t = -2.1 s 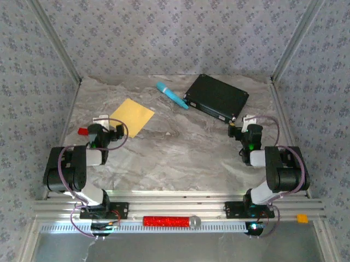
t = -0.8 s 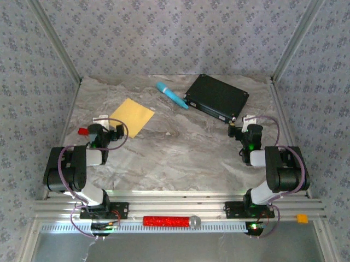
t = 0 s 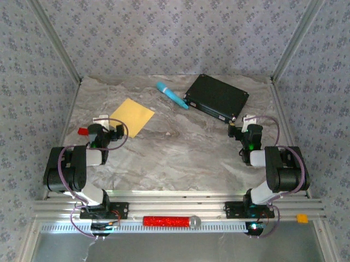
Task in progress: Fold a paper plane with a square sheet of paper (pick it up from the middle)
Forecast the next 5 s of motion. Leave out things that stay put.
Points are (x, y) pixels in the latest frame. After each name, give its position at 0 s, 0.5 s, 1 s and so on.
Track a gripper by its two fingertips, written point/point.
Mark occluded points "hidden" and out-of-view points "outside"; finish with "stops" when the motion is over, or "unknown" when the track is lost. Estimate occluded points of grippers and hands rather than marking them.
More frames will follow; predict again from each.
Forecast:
yellow square paper sheet: (130, 118) (130, 118) (130, 118) (130, 118) (131, 118) (146, 131) (159, 143) (163, 146) (166, 146) (173, 150) (173, 151)
robot's left gripper: (100, 126)/(118, 125) (97, 128)/(115, 126) (88, 124)/(105, 116) (111, 113)/(124, 104) (124, 115)/(135, 105) (137, 125)/(150, 118) (157, 141)/(173, 140) (152, 141)/(168, 136) (156, 144)/(173, 140) (166, 146)/(182, 153) (160, 142)/(179, 143)
robot's right gripper: (234, 124)/(252, 125) (234, 124)/(252, 125) (242, 115)/(262, 120) (229, 127)/(242, 135) (225, 132)/(236, 144) (226, 137)/(238, 149) (224, 143)/(235, 155) (218, 144)/(229, 155) (218, 144)/(230, 155) (215, 146)/(227, 156) (211, 146)/(225, 155)

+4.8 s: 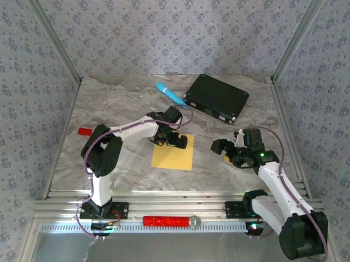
yellow square paper sheet: (173, 151) (173, 151) (173, 151) (173, 151) (173, 151) (173, 151) (174, 151) (179, 149) (184, 146) (186, 147) (186, 149)
robot's left gripper: (164, 143)/(182, 146) (160, 144)/(179, 145) (163, 147)/(181, 148) (162, 149)/(181, 149) (162, 149)/(181, 150) (163, 149)/(181, 150) (165, 149)/(177, 150) (174, 148)/(180, 148) (185, 139)/(190, 137) (185, 145)/(189, 141) (179, 149)/(184, 146)
robot's right gripper: (212, 148)/(225, 157) (209, 146)/(223, 154) (210, 148)/(224, 157) (211, 149)/(225, 158) (212, 151)/(227, 160) (213, 151)/(228, 161) (216, 149)/(231, 159) (217, 148)/(232, 159) (218, 147)/(232, 158) (212, 143)/(224, 152) (210, 146)/(222, 154)

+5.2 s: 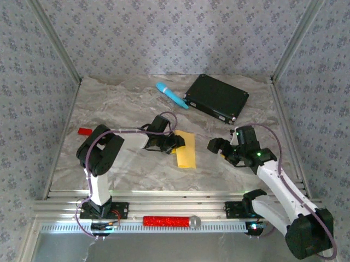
yellow square paper sheet: (185, 150) (185, 149) (180, 150) (179, 150) (179, 151) (179, 151) (179, 151) (177, 154) stops
robot's left gripper: (179, 149)/(184, 146) (175, 149)/(184, 145) (168, 149)/(176, 146) (166, 149)/(174, 147) (166, 149)/(175, 147) (165, 149)/(175, 147) (166, 149)/(176, 147) (166, 149)/(175, 147) (166, 152)/(174, 150) stops
robot's right gripper: (209, 147)/(221, 155) (206, 147)/(218, 155) (201, 149)/(212, 155) (196, 151)/(204, 155) (192, 152)/(199, 155) (184, 149)/(186, 149) (183, 154)/(184, 154) (182, 158)/(182, 158) (181, 157)/(182, 158) (186, 147)/(188, 149) (208, 149)/(211, 152)

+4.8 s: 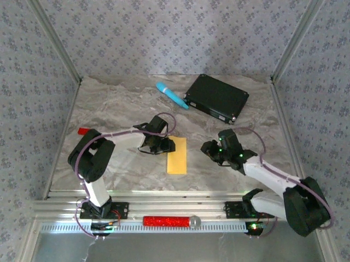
robot's right gripper: (202, 148)/(205, 151) (210, 149)/(213, 153) (209, 151)/(213, 154) (208, 153)/(212, 156) (204, 155)/(208, 158) (204, 154)/(207, 157) (203, 154)/(207, 157) (200, 155)/(203, 157) (188, 153)/(188, 153) (180, 155)/(181, 155) (183, 156)/(183, 156)

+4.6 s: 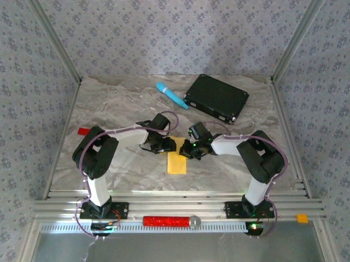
yellow square paper sheet: (177, 155) (180, 156) (182, 157) (185, 158) stops
robot's left gripper: (165, 153)/(173, 152) (165, 150)/(174, 148) (181, 144)/(181, 143) (182, 152)/(182, 152) (177, 155)/(177, 155) (179, 146)/(179, 146) (174, 148)/(174, 148) (177, 142)/(177, 142) (177, 144)/(177, 144) (174, 138)/(174, 138) (176, 135)/(176, 135)
robot's right gripper: (180, 155)/(181, 155) (184, 157)/(185, 157) (189, 158)/(189, 158) stops

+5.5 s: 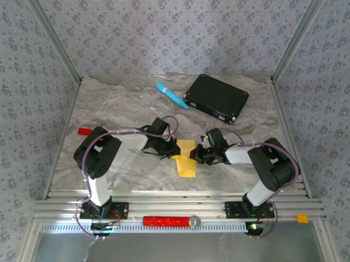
robot's left gripper: (180, 155)/(180, 155) (173, 161)/(173, 161) (183, 154)/(183, 154) (179, 164)/(179, 164) (181, 155)/(181, 155) (181, 167)/(181, 167) (174, 171)/(174, 171) (182, 170)/(182, 170) (172, 175)/(172, 175) (182, 168)/(182, 168) (174, 177)/(174, 177)

